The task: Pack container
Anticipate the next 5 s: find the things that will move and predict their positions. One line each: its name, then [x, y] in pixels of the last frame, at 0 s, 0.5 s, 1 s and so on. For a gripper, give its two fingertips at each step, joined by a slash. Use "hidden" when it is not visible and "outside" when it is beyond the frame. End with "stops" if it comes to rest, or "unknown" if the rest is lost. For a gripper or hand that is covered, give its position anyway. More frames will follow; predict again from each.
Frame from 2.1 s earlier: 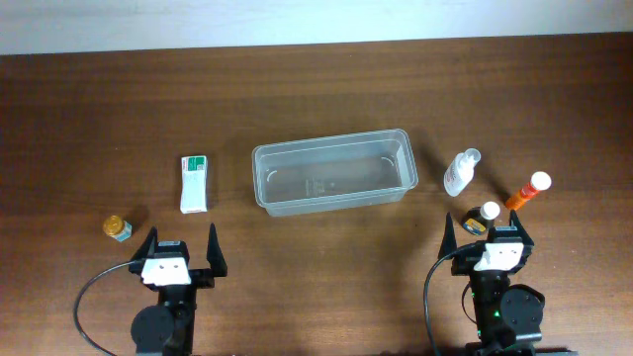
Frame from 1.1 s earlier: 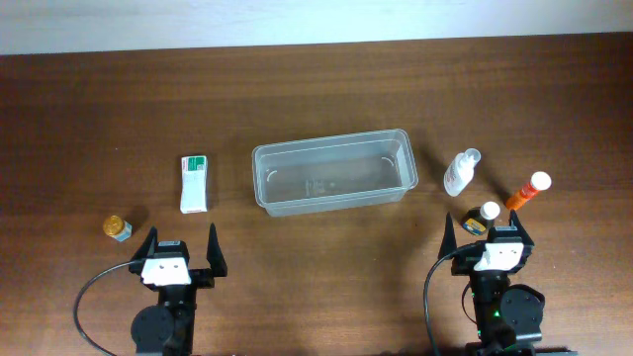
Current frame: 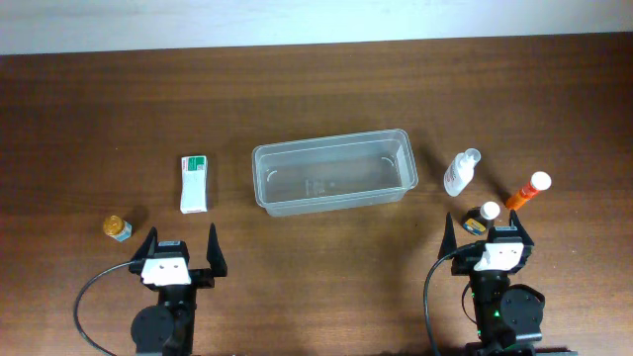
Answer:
robot's left gripper: [157, 229]/[211, 226] [157, 229]/[211, 225] [155, 225]/[207, 218] [150, 186]/[204, 177] [167, 156]/[219, 148] [169, 154]/[221, 148] [174, 161]/[225, 153] stops
robot's right gripper: [450, 216]/[504, 213] [450, 216]/[504, 214] [454, 209]/[509, 207] [455, 164]/[512, 158] [448, 154]/[503, 147] [464, 137]/[518, 136] [446, 156]/[492, 157] [443, 164]/[480, 164] [450, 164]/[472, 164] [456, 164]/[467, 164] [461, 154]/[469, 154]

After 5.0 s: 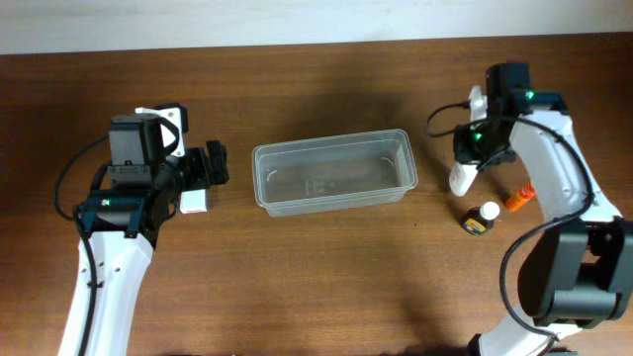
white spray bottle: [466, 171] [432, 151] [405, 142] [396, 146] [393, 152] [392, 159] stops
robot's right gripper: [460, 157]/[468, 157] [415, 112]/[423, 110] [395, 127]/[403, 125] [386, 132]/[394, 131] [382, 132]/[397, 129] [379, 134]/[401, 131] [438, 100]/[479, 104] [526, 149]/[569, 174] [504, 181]/[542, 204] [513, 180]/[534, 192] [516, 182]/[532, 191]

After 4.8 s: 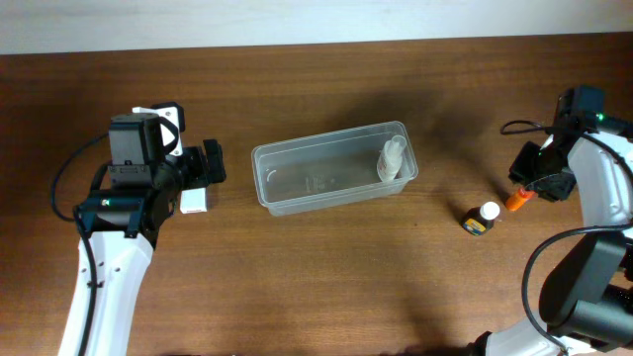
orange tube with white cap: [528, 191] [527, 191] [531, 186] [500, 141] [431, 118] [408, 104] [395, 120] [390, 134] [388, 141] stops
robot's right gripper: [515, 181]/[533, 192] [519, 184]/[530, 190] [522, 184]/[530, 188] [501, 136]/[511, 138] [416, 124]/[425, 123] [405, 107]/[413, 106] [391, 122]/[399, 121] [386, 135]/[393, 134] [378, 141]/[396, 138] [377, 121]/[408, 116] [456, 108]/[502, 120]

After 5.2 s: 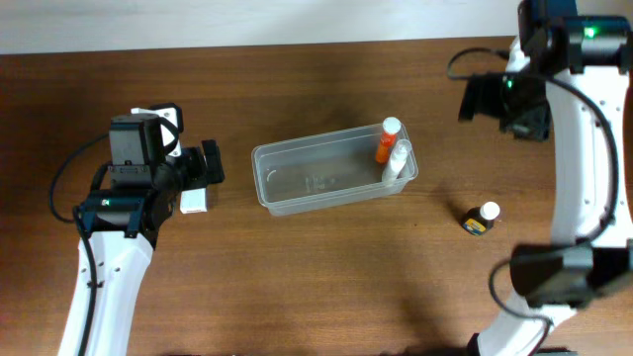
dark bottle with white cap: [481, 219] [481, 219] [481, 219] [481, 219] [483, 219] [468, 207] [424, 174] [385, 146] [372, 156] [366, 158] [347, 164]
robot's right gripper: [460, 121]/[506, 136] [469, 189]/[521, 208] [467, 210]/[510, 224] [475, 216]/[495, 223] [479, 218]/[491, 221] [481, 218]/[491, 221] [445, 168]/[456, 166] [388, 154]/[397, 150] [371, 164]/[379, 161] [371, 160]/[385, 155] [370, 161]/[386, 155]

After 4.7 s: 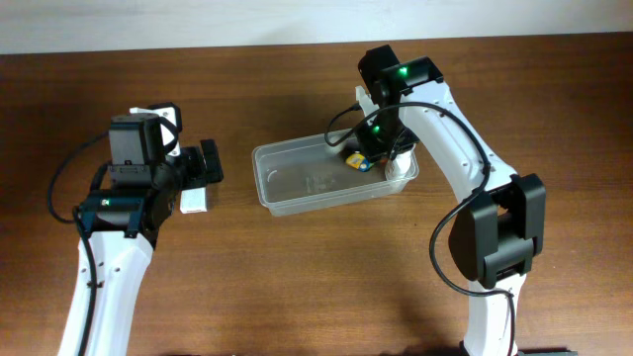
dark bottle with white cap: [359, 157] [336, 170] stops
white and green box: [194, 184] [194, 184] [194, 184] [194, 184] [194, 184] [192, 182] [204, 125] [268, 122] [303, 151] [300, 160] [298, 167]
robot's left gripper: [163, 159]/[215, 150] [162, 159]/[214, 150] [162, 159]/[214, 151] [166, 173]/[214, 163] [171, 193]/[214, 187] [185, 189]/[202, 187] [189, 129]/[203, 128] [282, 120]/[294, 130] [303, 152]/[315, 165] [289, 144]/[313, 165] [111, 158]/[164, 138]
robot's right gripper: [370, 160]/[386, 155] [369, 163]/[386, 157] [391, 95]/[436, 86] [468, 116]/[511, 125] [463, 128]/[504, 137] stops

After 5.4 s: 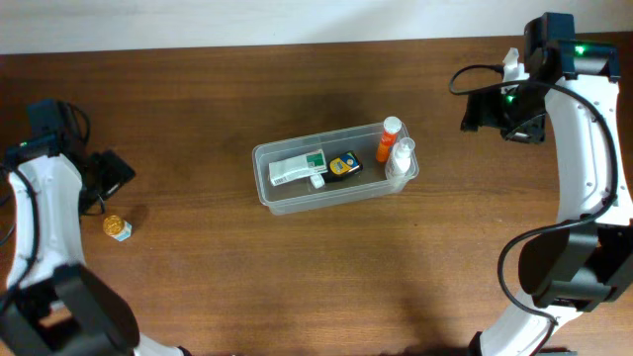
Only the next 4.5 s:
small jar with gold lid: [118, 228] [118, 228] [121, 226] [125, 223] hidden hidden [293, 182] [296, 188] stops
robot's left gripper: [81, 219]/[121, 184] [106, 243]/[143, 213] [115, 237]/[137, 219] [119, 232]/[133, 220] [133, 193]/[148, 181] [249, 129]/[268, 127] [286, 171]/[303, 171] [280, 174]/[310, 176] [186, 113]/[238, 106] [127, 121]/[179, 103]
robot's right gripper: [462, 127]/[503, 137] [462, 128]/[503, 137] [462, 128]/[503, 137] [462, 128]/[503, 137] [462, 127]/[503, 137] [462, 128]/[503, 137] [462, 128]/[503, 137] [462, 128]/[503, 137] [444, 122]/[487, 126] [423, 118]/[470, 115]

